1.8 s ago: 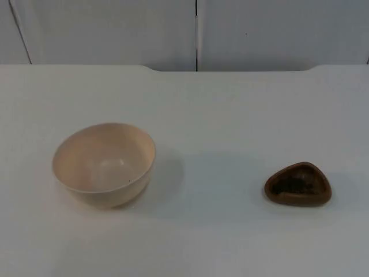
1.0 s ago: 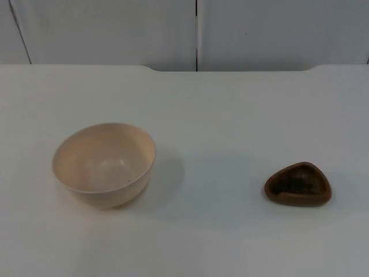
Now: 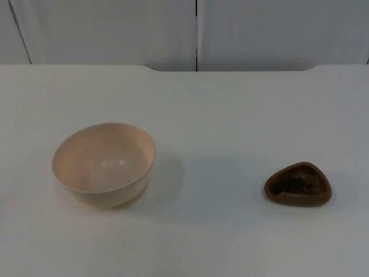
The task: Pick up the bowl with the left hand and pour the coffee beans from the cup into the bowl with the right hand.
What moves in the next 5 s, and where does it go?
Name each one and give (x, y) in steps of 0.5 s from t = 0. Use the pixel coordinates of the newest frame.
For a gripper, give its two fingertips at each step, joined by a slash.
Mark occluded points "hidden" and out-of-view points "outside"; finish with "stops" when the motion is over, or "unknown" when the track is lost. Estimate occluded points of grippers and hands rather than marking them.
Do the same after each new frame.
pale pink bowl: (104, 164) (104, 164) (104, 164) (104, 164) (104, 164) (104, 164) (104, 164) (104, 164) (104, 164) (104, 157) (145, 141)
robot's left gripper: outside outside outside outside/(17, 36) outside/(53, 85) (16, 144)/(71, 125) (28, 167)/(78, 144) (35, 189)/(80, 162) (47, 187)/(74, 169) (64, 177)/(67, 175) (107, 163)/(108, 163)

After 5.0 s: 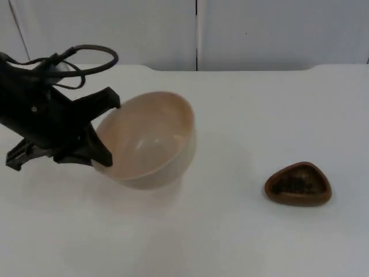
pale pink bowl: (145, 141) (150, 152) (154, 161) (160, 158) (149, 154) (144, 151) (144, 151) (145, 150) stops
robot's left gripper: (107, 163)/(108, 163) (128, 187)/(129, 187) (106, 164)/(107, 164) (114, 161)/(114, 161) (88, 159)/(88, 159) (94, 160)/(95, 160) (94, 160)/(95, 160) (95, 159)/(96, 159) stops
robot's right gripper: outside outside outside outside outside outside outside outside outside outside (350, 90)/outside

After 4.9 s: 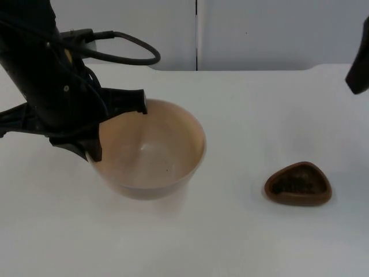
pale pink bowl: (146, 148) (146, 148) (146, 147) (146, 150) (146, 153) (146, 157) (144, 160) (141, 164) (143, 156) stops
brown wooden cup: (299, 185) (299, 185) (299, 185) (299, 184) (300, 184) (301, 183) (310, 169) (322, 152) (309, 84) (274, 68) (239, 53)
dark coffee beans: (292, 186) (292, 186) (292, 186) (293, 185) (294, 184) (295, 183) (304, 168) (316, 151) (302, 84) (268, 71) (233, 58)
robot's left gripper: (96, 157)/(97, 157) (96, 157)/(97, 157) (97, 157)/(97, 156) (98, 164)/(98, 164) (98, 165)/(99, 165) (98, 165)/(99, 165) (98, 166)/(98, 165) (91, 170)/(92, 170) (94, 163)/(95, 163) stops
robot's right gripper: (357, 88)/outside (340, 119)/outside (323, 139)/outside (311, 159)/(351, 148) (307, 179)/(343, 168) (313, 176)/(334, 169) (321, 174)/(326, 172) (341, 143)/(345, 141) (324, 76)/(328, 73) (282, 27)/(287, 24) (254, 17)/(258, 12)

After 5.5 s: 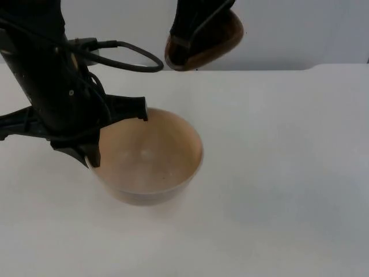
pale pink bowl: (144, 155) (144, 155) (145, 155) (145, 154) (146, 151) (146, 149) (145, 149) (144, 148) (146, 148) stops
brown wooden cup: (204, 37) (191, 21) (181, 8) (180, 6) (176, 2) (177, 1) (178, 1) (178, 2) (181, 6) (196, 6) (214, 6)
dark coffee beans: (198, 46) (186, 30) (176, 18) (174, 20) hidden (167, 138) (150, 163) (139, 179) (141, 179) stops
robot's left gripper: (95, 162)/(96, 162) (96, 162)/(97, 162) (96, 162)/(97, 162) (96, 162)/(97, 162) (97, 159)/(98, 159) (97, 158)/(98, 158) (97, 157)/(97, 157) (96, 157)/(97, 157) (97, 157)/(98, 157) stops
robot's right gripper: (210, 13)/(213, 7) outside outside outside outside outside outside outside outside outside outside

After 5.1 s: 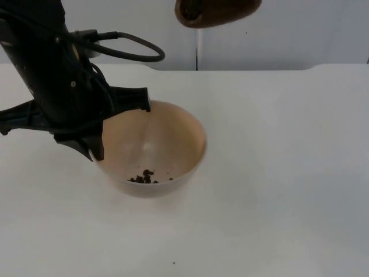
pale pink bowl: (148, 148) (147, 148) (140, 133) (126, 137) (129, 149) (126, 156) (124, 164) stops
brown wooden cup: (217, 6) (256, 7) (308, 39) (342, 110) (345, 145) (342, 172) (340, 176) (338, 176) stops
dark coffee beans: (144, 178) (142, 178) (137, 165) (125, 168) (128, 179) (124, 185) (126, 189) (128, 189) stops
robot's left gripper: (99, 155)/(99, 155) (98, 155)/(99, 155) (95, 138)/(96, 138) (84, 143)/(84, 143) (90, 159)/(91, 159) (86, 158)/(86, 158) (79, 161)/(88, 161) (67, 161)/(99, 160) (51, 81)/(87, 79) outside outside
robot's right gripper: outside outside (324, 34)/(328, 33) (358, 103)/(363, 102) (364, 137)/(368, 136) (358, 169)/(362, 167) (357, 169)/(361, 167) (350, 170)/(367, 165) (364, 117)/outside outside outside

